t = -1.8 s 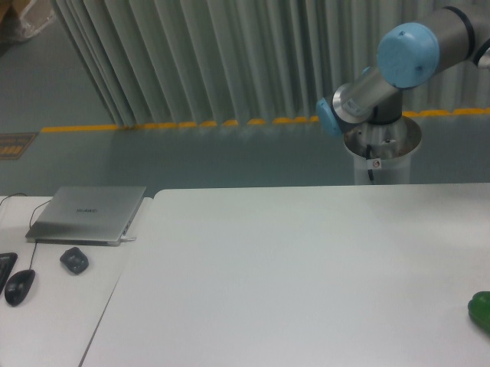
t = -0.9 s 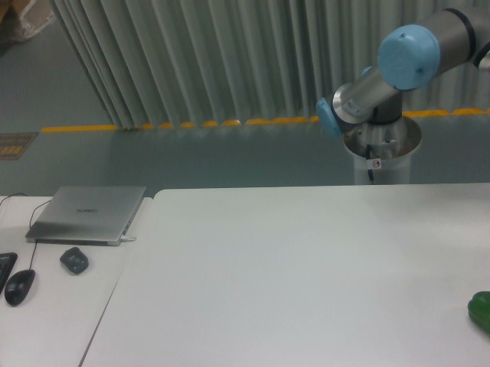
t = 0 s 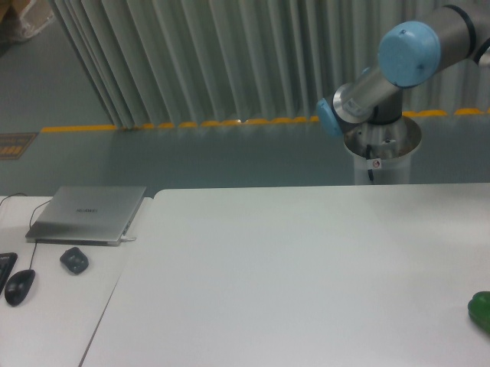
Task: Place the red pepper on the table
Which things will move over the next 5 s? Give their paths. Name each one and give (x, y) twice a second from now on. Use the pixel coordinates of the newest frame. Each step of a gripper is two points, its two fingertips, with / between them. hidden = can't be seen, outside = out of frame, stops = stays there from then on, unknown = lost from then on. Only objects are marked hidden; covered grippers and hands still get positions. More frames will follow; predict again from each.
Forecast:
red pepper: hidden hidden hidden hidden hidden hidden hidden hidden (488, 278) (488, 267) (453, 268)
gripper: outside outside outside outside outside outside outside outside outside outside/(477, 259) (483, 257)/(454, 250)

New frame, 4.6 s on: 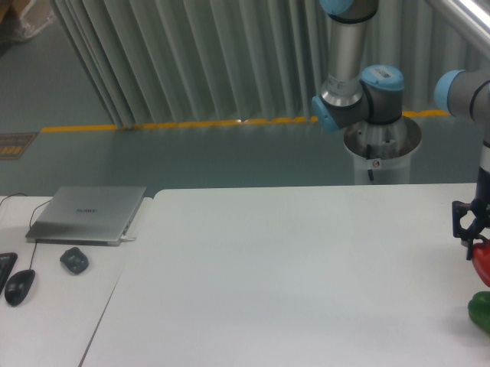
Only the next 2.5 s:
red pepper: (487, 264) (443, 270) (417, 275) (405, 279) (393, 284) (388, 286)
gripper: outside/(475, 256) (467, 262)/(439, 253) (420, 278)/(397, 267) (399, 289)/(378, 275) (404, 294)/(370, 272) (407, 285)/(371, 264)

